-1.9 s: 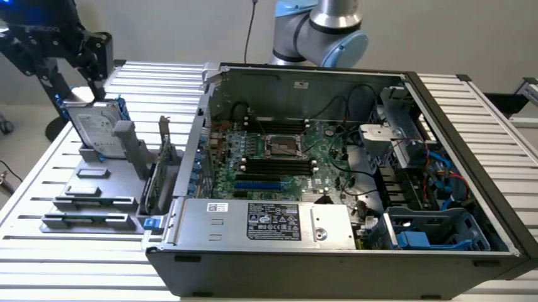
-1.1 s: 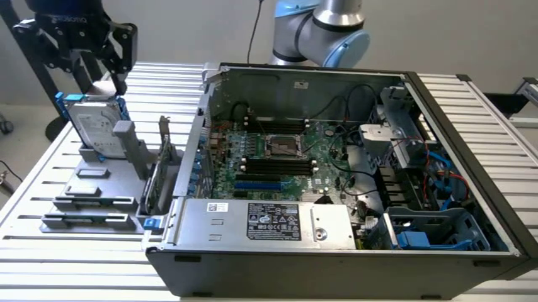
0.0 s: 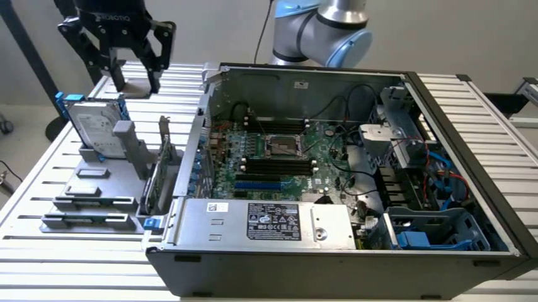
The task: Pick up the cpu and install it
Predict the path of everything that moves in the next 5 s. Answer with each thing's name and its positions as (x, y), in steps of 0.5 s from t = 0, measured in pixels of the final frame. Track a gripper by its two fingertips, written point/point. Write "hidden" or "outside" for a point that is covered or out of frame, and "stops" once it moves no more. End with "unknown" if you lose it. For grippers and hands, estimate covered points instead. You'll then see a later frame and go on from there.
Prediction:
silver square CPU: (136, 88) (152, 88) (168, 87) (183, 86) (199, 85) (215, 83) (229, 83) (244, 83) (256, 86) (269, 88) (280, 90)
gripper: (155, 90)/(125, 90) (170, 90)/(140, 89) (185, 89)/(155, 89) (200, 89)/(171, 88) (215, 88)/(186, 87) (229, 86)/(201, 85) (244, 85)/(216, 84) (258, 86)/(231, 85) (271, 88)/(245, 87) (283, 90)/(258, 89) (292, 94)/(268, 93)

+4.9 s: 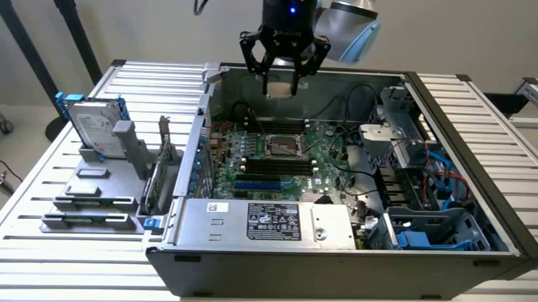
silver square CPU: (279, 90) (282, 92) (284, 94) (287, 96) (289, 99) (288, 101) stops
gripper: (291, 93)/(266, 92) (299, 97)/(274, 96) (301, 100)/(278, 99) (301, 101)/(277, 100) (299, 101)/(277, 100) (299, 104)/(276, 103) stops

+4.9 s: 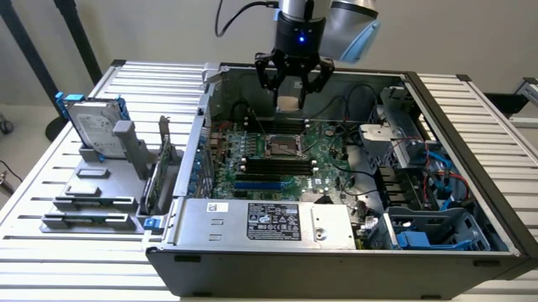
silver square CPU: (288, 104) (288, 105) (287, 105) (287, 107) (287, 108) (286, 109) (286, 110) (286, 112) stops
gripper: (298, 107)/(276, 105) (298, 108)/(276, 105) (298, 109)/(276, 105) (298, 111)/(277, 106) (298, 112)/(277, 106) (298, 114)/(278, 106) (297, 116)/(278, 107) (297, 117)/(279, 108) (296, 119)/(280, 109) stops

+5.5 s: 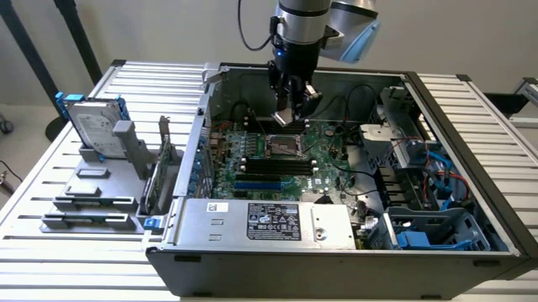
silver square CPU: (286, 117) (286, 118) (286, 119) (286, 120) (286, 122) (286, 123) (287, 125) (286, 128) (286, 131) stops
gripper: (294, 124)/(282, 112) (293, 126)/(283, 113) (292, 128)/(284, 114) (292, 129)/(285, 115) (291, 131)/(286, 117) (290, 133)/(287, 118) (289, 134)/(287, 120) (289, 139)/(288, 125) (288, 143)/(287, 128) stops

